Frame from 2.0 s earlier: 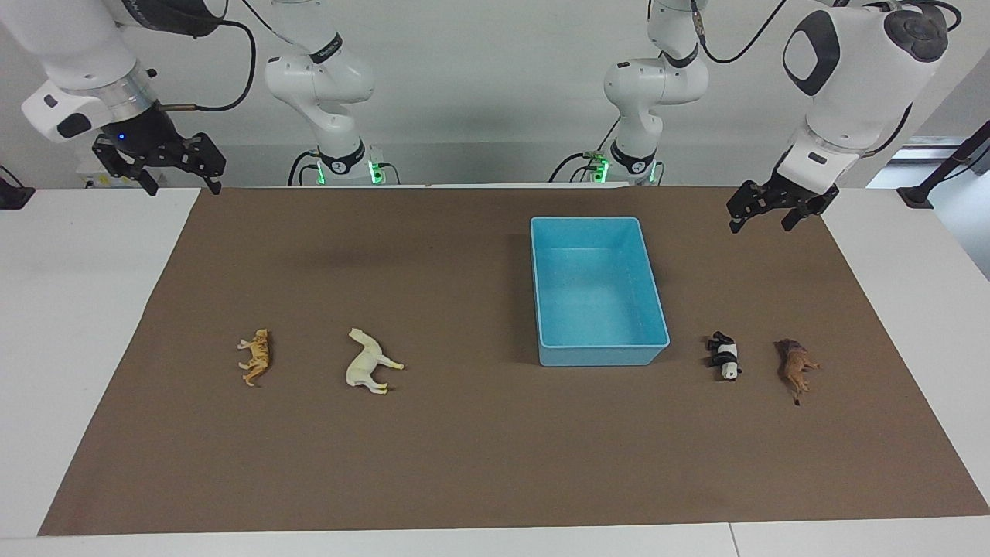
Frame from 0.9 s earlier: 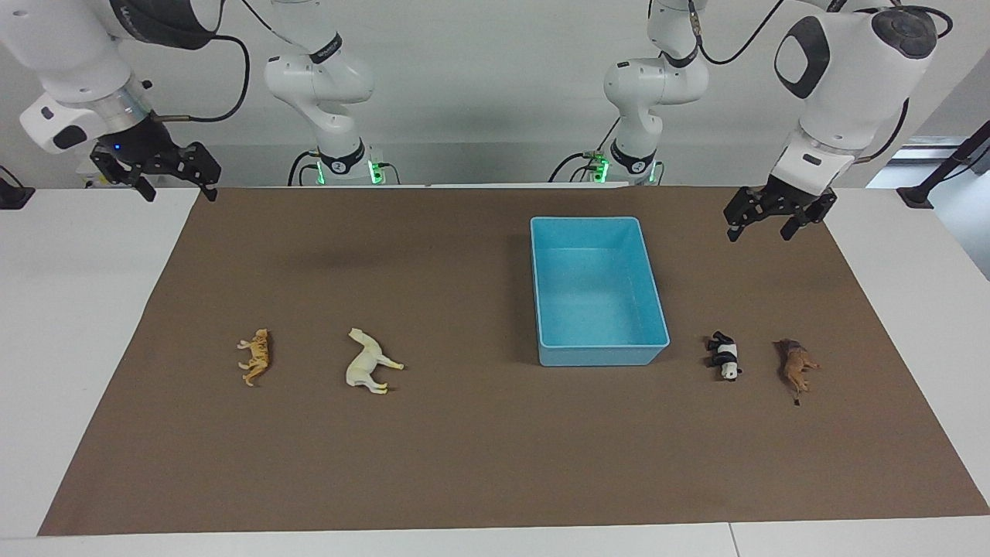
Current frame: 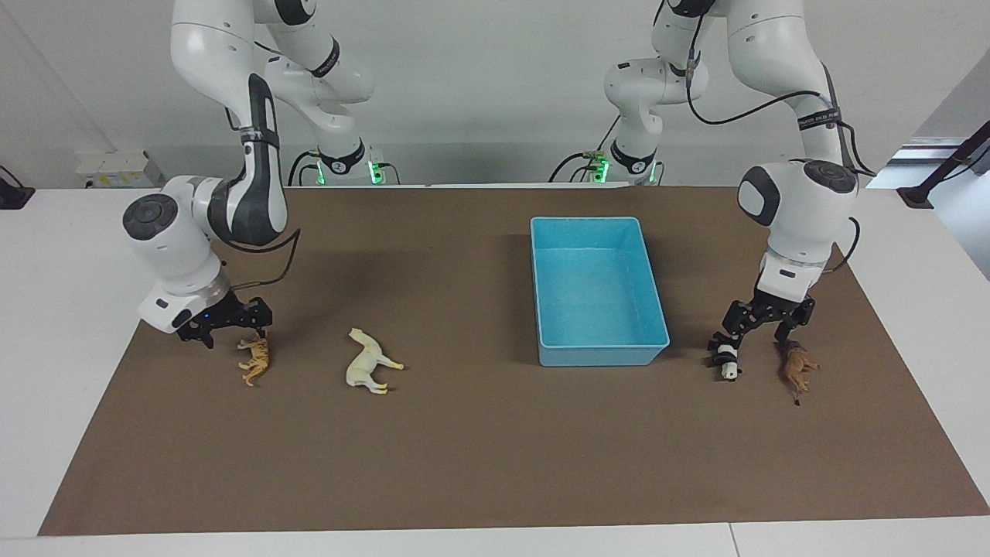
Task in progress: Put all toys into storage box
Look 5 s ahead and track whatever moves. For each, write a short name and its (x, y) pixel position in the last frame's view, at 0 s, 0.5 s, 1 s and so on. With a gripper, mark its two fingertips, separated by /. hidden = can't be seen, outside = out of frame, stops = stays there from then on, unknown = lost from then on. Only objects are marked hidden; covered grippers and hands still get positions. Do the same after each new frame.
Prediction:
orange toy tiger: (257, 356) (257, 356) (257, 357) (252, 357) (222, 326) (196, 275) (218, 270) (344, 266) (509, 268) (599, 281) (611, 313)
black and white toy panda: (724, 356) (724, 356) (724, 356) (727, 357) (741, 347) (698, 315) (580, 308) (555, 287) stops
robot's left gripper: (738, 346)/(780, 340) (716, 351)/(756, 345) (709, 355)/(748, 349) (721, 357)/(738, 354) (739, 346)/(756, 344) (689, 294)/(708, 290) (614, 280)/(655, 272) (729, 314)/(775, 307) (803, 342)/(854, 342) (794, 354)/(845, 363) (788, 360)/(838, 370)
robot's right gripper: (213, 345)/(261, 336) (228, 357)/(274, 347) (245, 362)/(279, 354) (255, 358)/(270, 355) (223, 325)/(241, 322) (196, 267)/(216, 264) (200, 267)/(221, 264) (363, 256)/(382, 256) (532, 254)/(550, 254) (589, 281)/(611, 282) (517, 258)/(564, 272)

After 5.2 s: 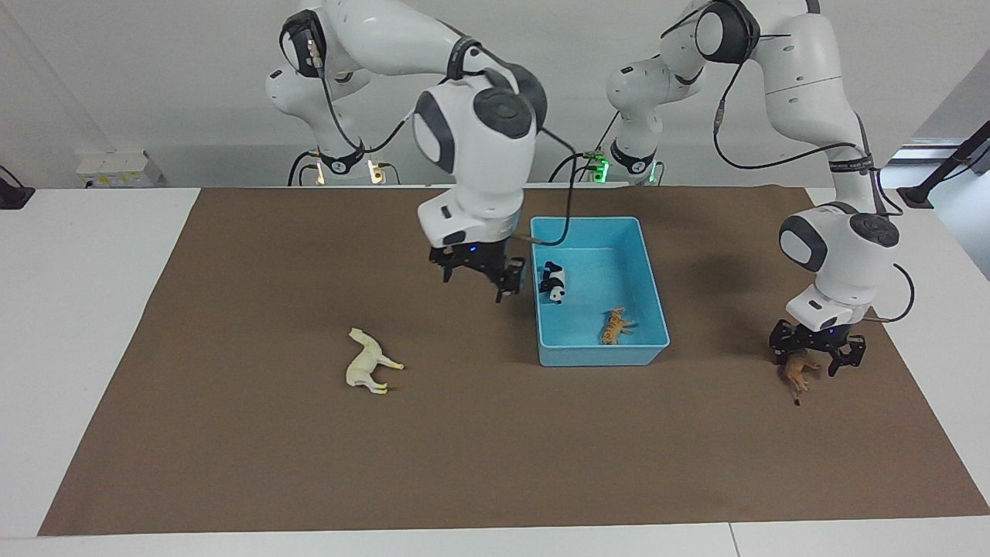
cream toy horse: (368, 362) (368, 362) (368, 362) (368, 363) (368, 355) (441, 310) (585, 268) (601, 297) (596, 317) stops
brown toy lion: (795, 367) (802, 367) (821, 345) (694, 313) (571, 307) (566, 306) stops
robot's left gripper: (785, 361)/(833, 371) (789, 368)/(811, 372) (804, 345)/(825, 348) (673, 294)/(696, 293) (624, 282)/(670, 276) (722, 285)/(769, 276) (740, 220)/(789, 212) (736, 221)/(784, 213) (732, 222)/(780, 214) (725, 218)/(773, 213) (721, 217)/(769, 214)
robot's right gripper: (449, 281)/(497, 300) (350, 352)/(391, 371) (345, 355)/(385, 371) (344, 361)/(382, 377) (353, 361)/(371, 369) (410, 301)/(431, 308) (577, 273)/(599, 274) (572, 272)/(617, 278) (404, 249)/(457, 264) (176, 272)/(239, 269) (190, 221)/(248, 216)

